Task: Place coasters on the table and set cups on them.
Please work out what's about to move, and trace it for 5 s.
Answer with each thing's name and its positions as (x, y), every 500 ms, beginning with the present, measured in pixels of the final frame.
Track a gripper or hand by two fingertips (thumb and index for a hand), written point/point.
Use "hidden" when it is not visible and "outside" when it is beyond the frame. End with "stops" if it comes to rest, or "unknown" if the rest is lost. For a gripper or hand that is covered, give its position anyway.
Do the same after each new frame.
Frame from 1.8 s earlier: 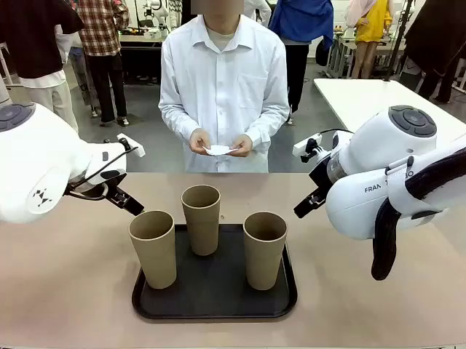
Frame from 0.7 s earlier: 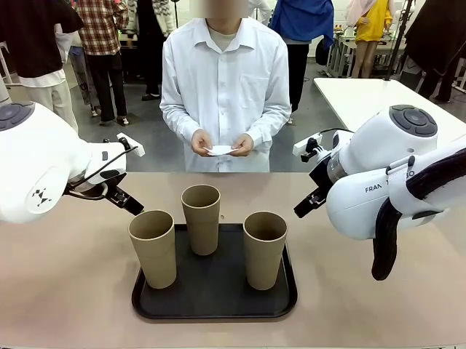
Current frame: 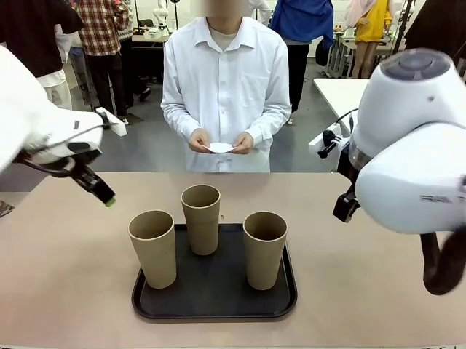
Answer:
white scalloped coaster: (221, 148) (220, 146) (220, 146) (220, 146) (220, 147) (220, 148) (224, 164) (229, 180) (233, 196) stops
white scalloped coaster: (219, 148) (219, 146) (218, 146) (219, 147) (218, 147) (217, 148) (215, 146) (212, 145) (210, 144) (210, 147) (209, 149)
white scalloped coaster: (220, 148) (219, 147) (219, 147) (220, 147) (219, 148) (218, 148) (215, 147) (212, 146) (210, 145) (211, 147) (209, 150)
hand on the left: (209, 146)/(212, 151) (207, 144)/(210, 149) (208, 144)/(209, 149) (209, 145)/(210, 150) (208, 145)/(210, 150) (207, 145)/(210, 151) (205, 144)/(209, 150) (203, 143)/(208, 149) (201, 142)/(207, 148) (201, 145)/(206, 151) (198, 148)/(203, 153)
hand on the right: (233, 145)/(231, 151) (232, 145)/(230, 150) (232, 144)/(231, 149) (233, 145)/(231, 150) (232, 146)/(231, 150) (232, 147)/(230, 151) (235, 162)/(236, 165) (238, 178)/(242, 179) (241, 193)/(248, 193) (226, 163)/(231, 166) (214, 147)/(216, 153)
robot's left gripper: (112, 202)/(89, 182) (79, 210)/(54, 189) (87, 201)/(64, 192) (57, 165)/(56, 189) (23, 164)/(23, 195) (22, 168)/(22, 199) stops
robot's right gripper: (370, 192)/(344, 217) (380, 206)/(351, 235) (361, 212)/(338, 227) (381, 223)/(380, 206) (402, 213)/(412, 181) (410, 213)/(418, 181) stops

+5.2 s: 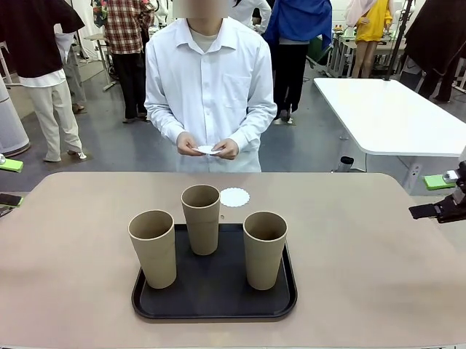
white scalloped coaster: (208, 150) (212, 149) (217, 148) (220, 147) (222, 147) (223, 146) (223, 146) (222, 146) (221, 145) (219, 146) (218, 147)
white scalloped coaster: (208, 151) (213, 150) (218, 149) (221, 148) (223, 147) (224, 146) (224, 146) (223, 146) (222, 146) stops
hand on the left: (197, 148)/(202, 153) (202, 148)/(206, 153) (208, 147)/(211, 152) (213, 146)/(214, 151) (214, 145)/(215, 150) (216, 145)/(217, 149) (216, 145)/(216, 149) (215, 144)/(215, 149) (214, 144)/(214, 148) (211, 145)/(210, 149) (210, 146)/(208, 150)
hand on the right: (213, 149)/(214, 154) (218, 148)/(219, 153) (223, 147)/(224, 152) (227, 146)/(227, 151) (228, 145)/(228, 150) (230, 144)/(229, 149) (230, 144)/(230, 149) (230, 144)/(230, 149) (229, 143)/(229, 148) (226, 145)/(228, 150) (225, 146)/(227, 151)
robot's right gripper: (415, 213)/(427, 187) (419, 177)/(434, 181) (369, 158)/(378, 181) (372, 155)/(380, 179) (347, 171)/(364, 201) (322, 195)/(337, 221) (314, 202)/(328, 227) (315, 201)/(330, 226) (305, 221)/(324, 246) (291, 222)/(308, 246) (279, 229)/(297, 253)

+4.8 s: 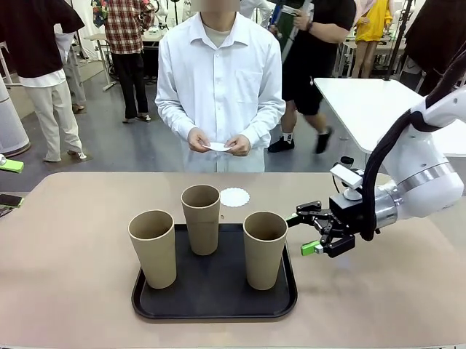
tall tan cup: (264, 249) (264, 249) (264, 249) (263, 249) (261, 250) (261, 251) (260, 253) (264, 248) (272, 208) (280, 161) (281, 151)
robot's right gripper: (284, 226)/(301, 251) (275, 231)/(292, 255) (269, 235)/(287, 259) (262, 241)/(279, 265) (255, 246)/(274, 270) (249, 253)/(269, 278) (250, 267)/(254, 271) (250, 254)/(267, 276) (265, 200)/(280, 222) (268, 159)/(280, 181) (266, 158)/(279, 179)

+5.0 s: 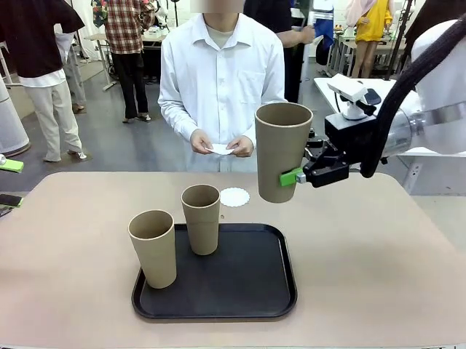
tall tan cup: (281, 151) (253, 145) (253, 133) (252, 130) (250, 134) (240, 140) (236, 151) (234, 159) (233, 165) (232, 170) (232, 173)
robot's right gripper: (266, 158)/(279, 179) (244, 150)/(252, 163) (246, 137)/(251, 148) (246, 137)/(251, 148) (245, 140)/(250, 151) (234, 147)/(238, 156) (230, 157)/(233, 165) (229, 164)/(232, 173) (229, 170)/(232, 178) (228, 175)/(231, 183) (227, 178)/(230, 187)

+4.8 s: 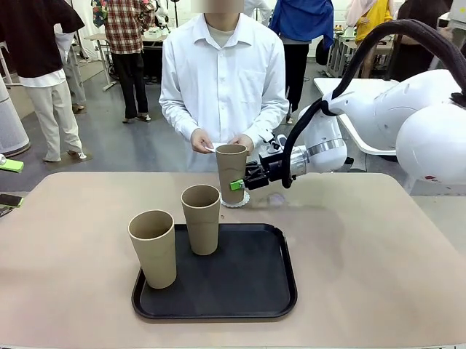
robot's right gripper: (227, 177)/(231, 186) (227, 178)/(231, 187) (227, 178)/(231, 186) (228, 178)/(232, 187) (229, 178)/(235, 189) (229, 181)/(236, 192) (230, 181)/(237, 192) (234, 180)/(240, 191) (239, 182)/(246, 193) (265, 177)/(268, 186) (309, 161)/(296, 170)

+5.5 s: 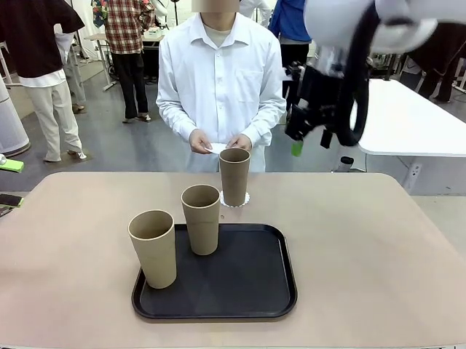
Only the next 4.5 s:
white scalloped coaster: (218, 148) (219, 148) (220, 149) (220, 149) (221, 149) (221, 148) (220, 148) (219, 149) (211, 148) (149, 168)
hand on the left: (211, 148)/(209, 153) (212, 148)/(210, 153) (213, 149)/(210, 153) (213, 149)/(211, 153) (213, 149)/(211, 153) (213, 148)/(211, 153) (212, 148)/(210, 153) (210, 148)/(211, 154) (199, 147)/(205, 152) (141, 164)/(137, 165)
robot's right gripper: (323, 147)/(295, 154) (309, 137)/(278, 140) (312, 136)/(280, 140) (312, 137)/(280, 141) (337, 152)/(309, 142) (395, 185)/(397, 157) (426, 215)/(436, 183) (426, 220)/(439, 187) stops

